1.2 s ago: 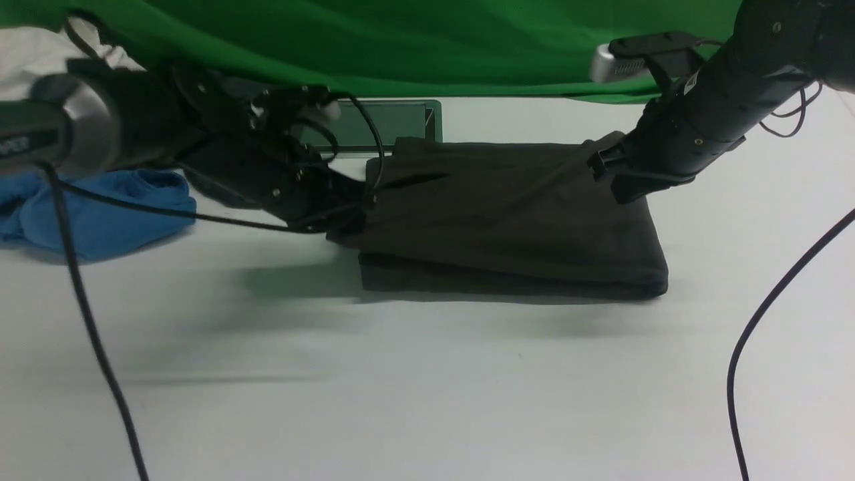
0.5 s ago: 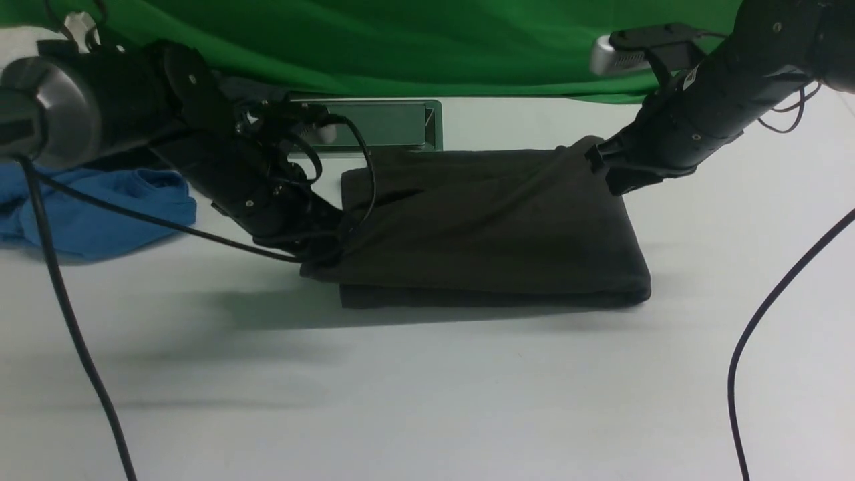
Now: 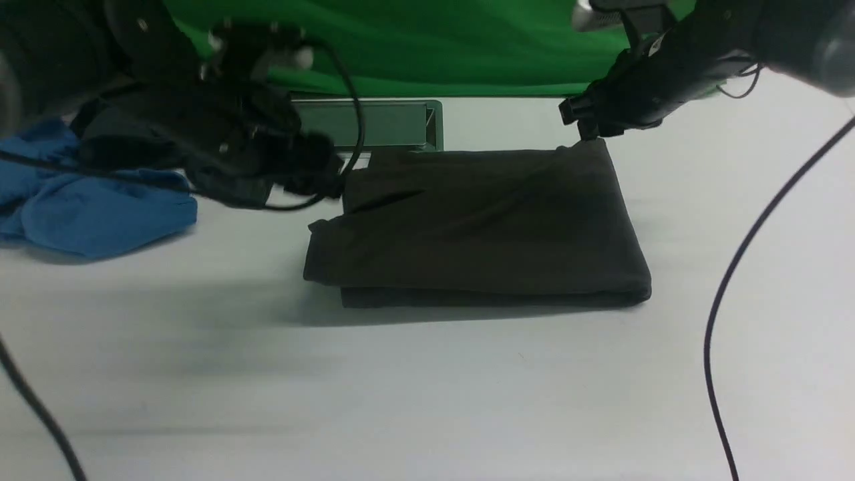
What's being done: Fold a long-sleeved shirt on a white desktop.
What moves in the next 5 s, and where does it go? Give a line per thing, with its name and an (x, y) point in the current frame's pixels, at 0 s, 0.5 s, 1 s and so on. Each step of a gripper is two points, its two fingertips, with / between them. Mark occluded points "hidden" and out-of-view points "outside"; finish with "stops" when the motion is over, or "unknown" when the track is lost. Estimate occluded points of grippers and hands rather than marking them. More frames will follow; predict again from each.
robot's left gripper: (297, 182)/(339, 194) (375, 258)/(377, 259) (356, 117)/(358, 118) (176, 30)/(179, 31) (83, 302)/(86, 303) (144, 386)/(147, 388) (150, 399)/(152, 400) (148, 399)/(151, 400) (149, 399)/(151, 401) (148, 399)/(151, 401) (35, 391)/(38, 391)
robot's right gripper: (583, 130)/(600, 128) (590, 169)/(596, 169) (666, 40)/(673, 39) (833, 144)/(843, 142) outside outside outside outside outside stops

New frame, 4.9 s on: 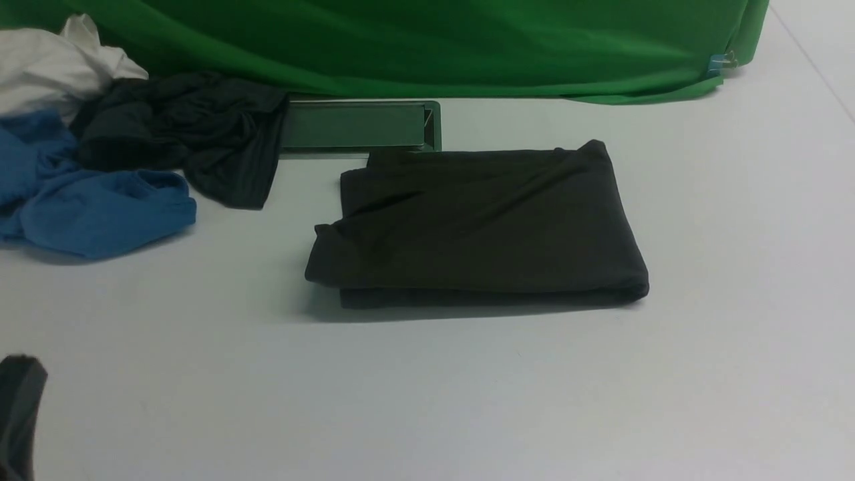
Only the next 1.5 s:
robot's left gripper: (27, 366)/(30, 367) (46, 407)/(49, 407) (38, 407)/(41, 407) (37, 407)/(40, 407)

